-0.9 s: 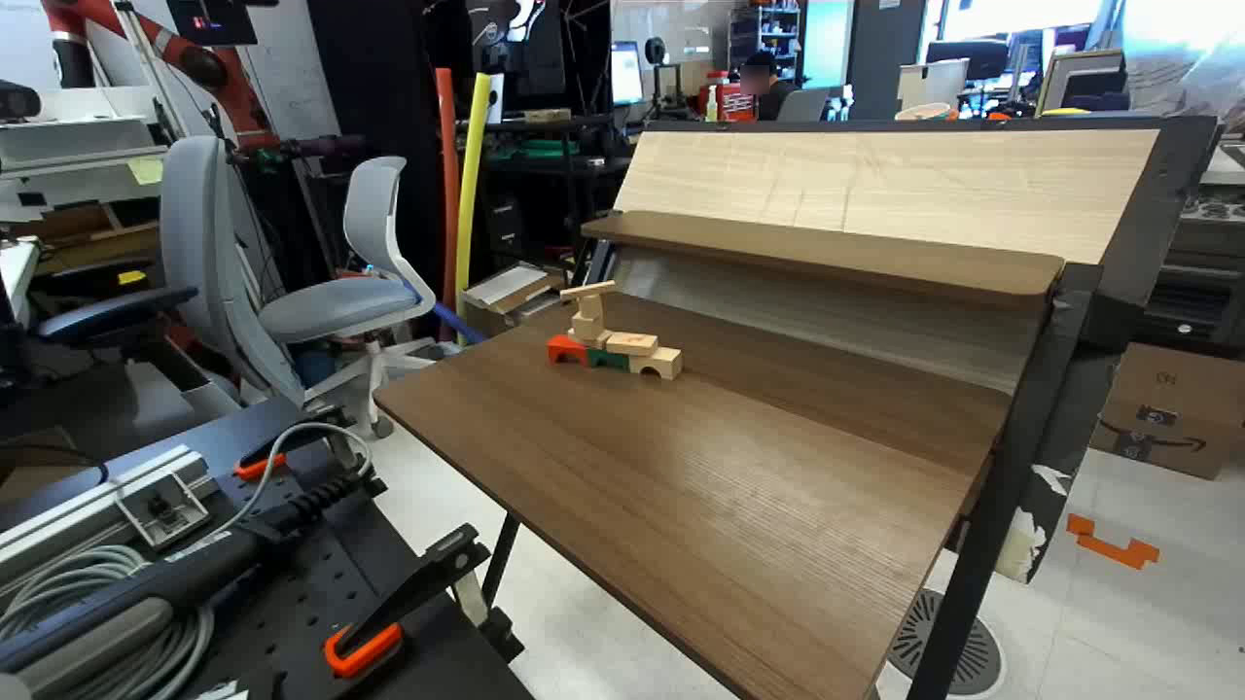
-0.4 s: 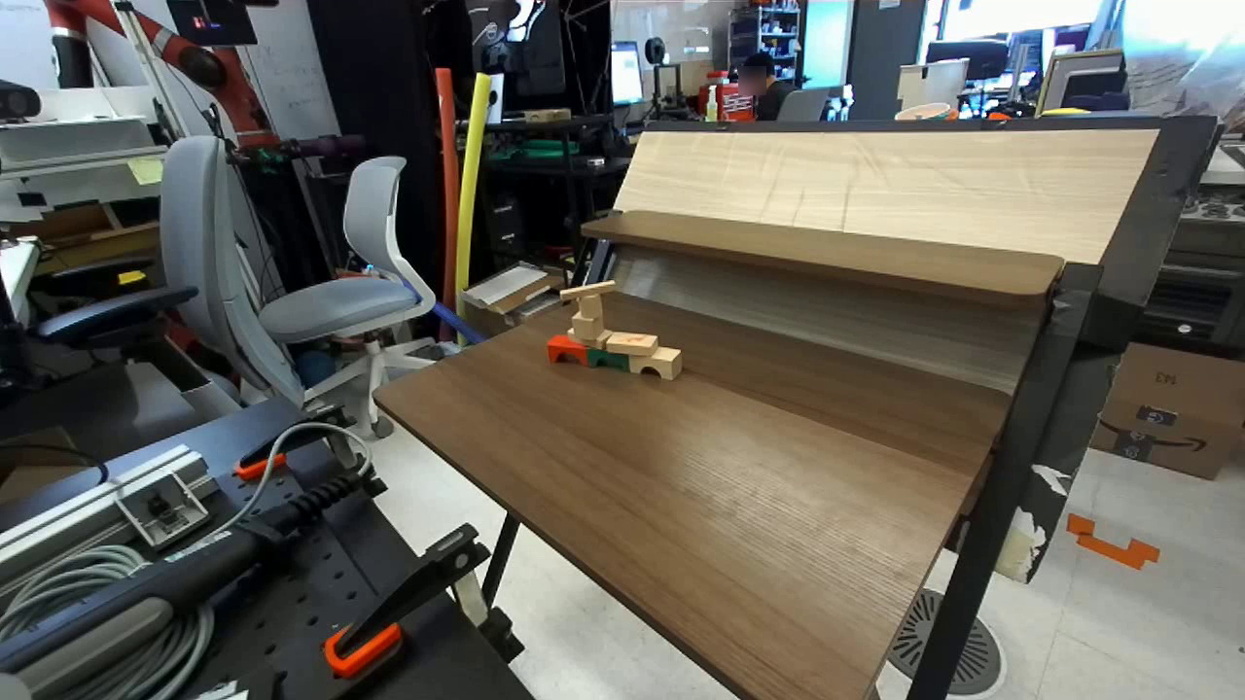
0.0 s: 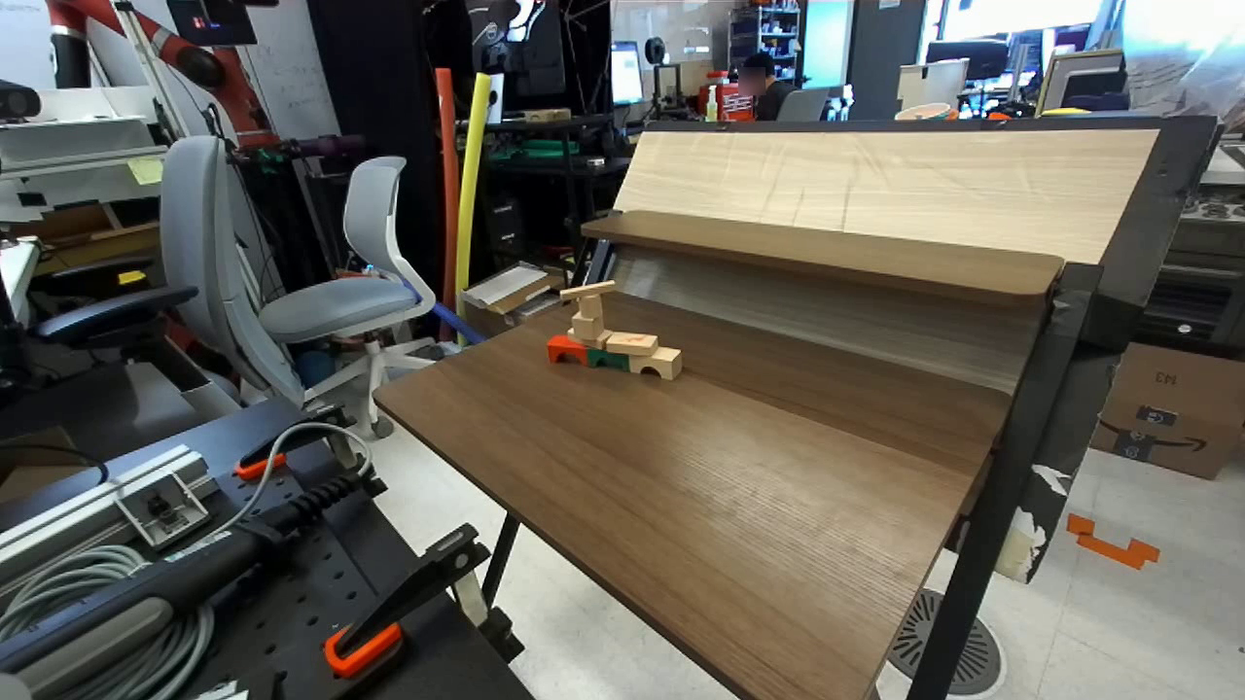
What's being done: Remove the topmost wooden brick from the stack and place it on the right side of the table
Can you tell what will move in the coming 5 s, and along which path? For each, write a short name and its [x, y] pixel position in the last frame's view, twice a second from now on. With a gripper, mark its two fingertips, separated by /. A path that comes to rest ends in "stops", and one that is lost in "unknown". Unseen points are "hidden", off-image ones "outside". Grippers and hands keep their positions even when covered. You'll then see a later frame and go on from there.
flat wooden brick: [588, 290] [588, 290] [588, 290] [588, 290] [588, 290] [588, 290] [588, 290] [588, 290] [588, 290] [589, 288] [604, 264]
wooden cylinder block: [589, 305] [589, 305] [589, 305] [589, 305] [589, 305] [589, 305] [589, 305] [589, 305] [589, 305] [590, 304] [606, 280]
gripper: outside/[233, 16] outside/[233, 16] [332, 15]/[300, 28] [467, 137]/[438, 128] [545, 203]/[530, 185] [589, 245]/[577, 222] [597, 263]/[588, 238] [598, 288]/[591, 261] [596, 304]/[590, 277] [589, 311]/[586, 292] [588, 299]/[586, 289]

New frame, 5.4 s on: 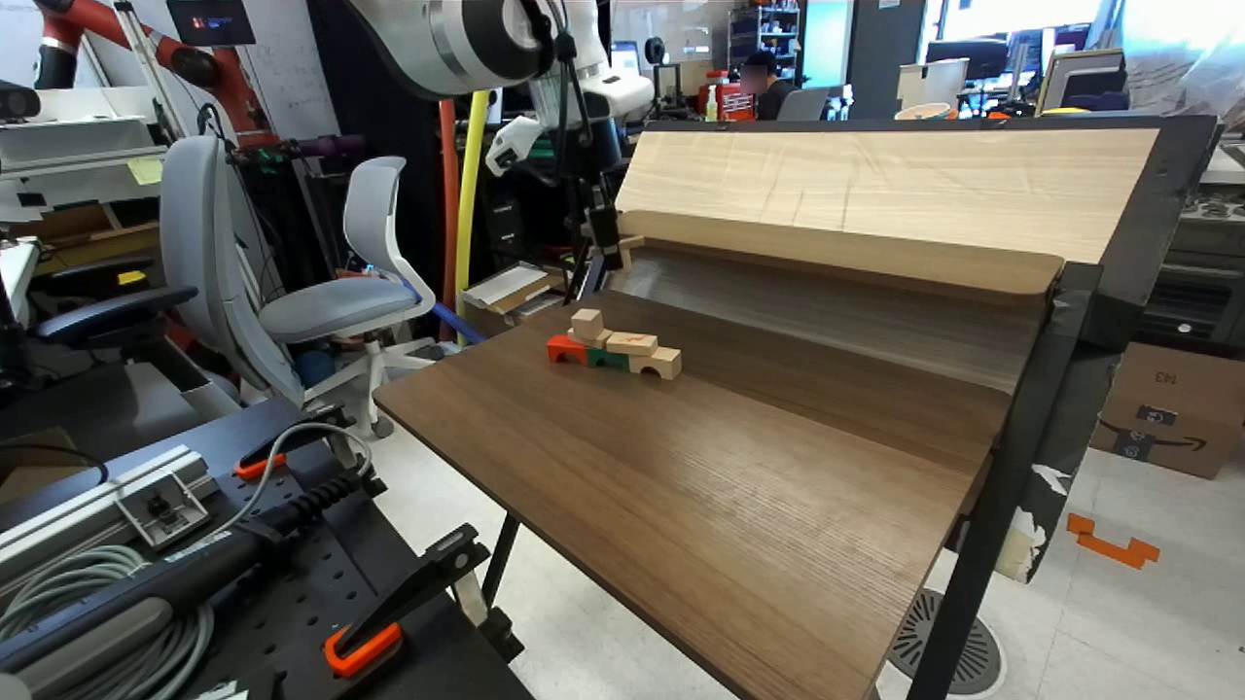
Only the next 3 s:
flat wooden brick: [617, 245] [667, 250] [717, 254] [731, 293] [732, 327] [730, 356] [748, 371]
wooden cylinder block: [619, 261] [669, 266] [719, 271] [733, 310] [734, 345] [730, 371] [747, 389]
gripper: [615, 267]/[613, 258] [673, 251]/[673, 242] [711, 273]/[716, 263] [725, 319]/[736, 308] [722, 350]/[736, 340] [714, 376]/[730, 367] [731, 393]/[747, 384]

